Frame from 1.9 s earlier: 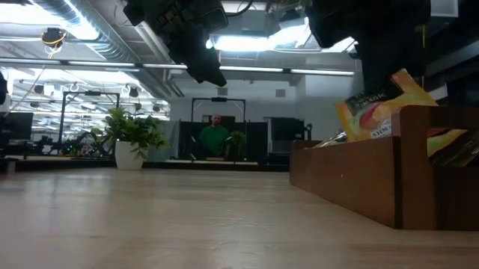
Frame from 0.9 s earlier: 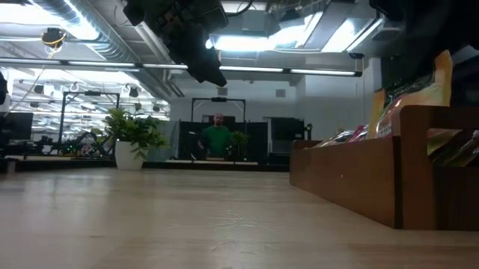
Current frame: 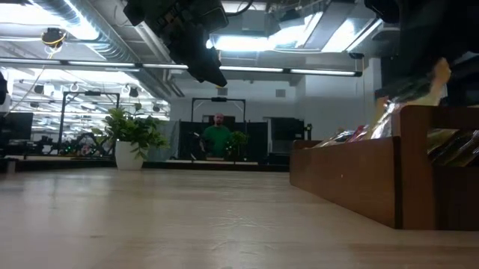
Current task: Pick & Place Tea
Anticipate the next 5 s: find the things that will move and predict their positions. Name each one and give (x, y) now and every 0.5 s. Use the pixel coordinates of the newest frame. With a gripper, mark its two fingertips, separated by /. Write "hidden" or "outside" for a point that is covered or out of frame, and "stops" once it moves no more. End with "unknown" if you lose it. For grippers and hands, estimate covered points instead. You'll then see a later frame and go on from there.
yellow tea packet: (410, 120) (410, 121) (416, 129) (421, 137) (421, 137) (421, 137) (421, 137) (421, 137) (415, 137) (356, 146) (341, 148)
wooden tea box: (395, 172) (395, 172) (395, 172) (395, 172) (395, 172) (395, 172) (395, 172) (395, 172) (381, 169) (322, 165) (307, 164)
robot's left gripper: (224, 83)/(221, 79) (224, 83)/(221, 79) (224, 84)/(221, 79) (225, 75)/(222, 70) (199, 8)/(194, 0) (184, 14)/(182, 7) (216, 71)/(215, 67) (255, 98)/(254, 95) (256, 105)/(256, 103) (255, 103)/(254, 101) (247, 97)/(246, 94)
robot's right gripper: (410, 83)/(422, 90) (388, 97)/(397, 104) (396, 106)/(404, 112) (353, 94)/(360, 101) outside/(318, 1) outside/(349, 7) outside outside outside (394, 131)/(401, 128) (394, 103)/(400, 100)

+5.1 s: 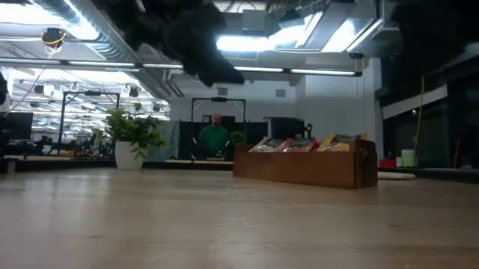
robot's left gripper: (244, 86)/(243, 82) (214, 60)/(214, 57) (213, 46)/(213, 43) (210, 52)/(212, 50) (207, 57)/(207, 54) (189, 61)/(188, 56) (145, 67)/(142, 62) (133, 69)/(130, 64) (129, 67)/(125, 63) (127, 70)/(123, 67) (127, 70)/(123, 67)
robot's right gripper: (394, 96)/(398, 94) (367, 48)/(367, 48) (406, 6)/(404, 7) (417, 15)/(416, 15) (416, 46)/(415, 46) (407, 72)/(406, 73) (408, 72)/(402, 74) stops

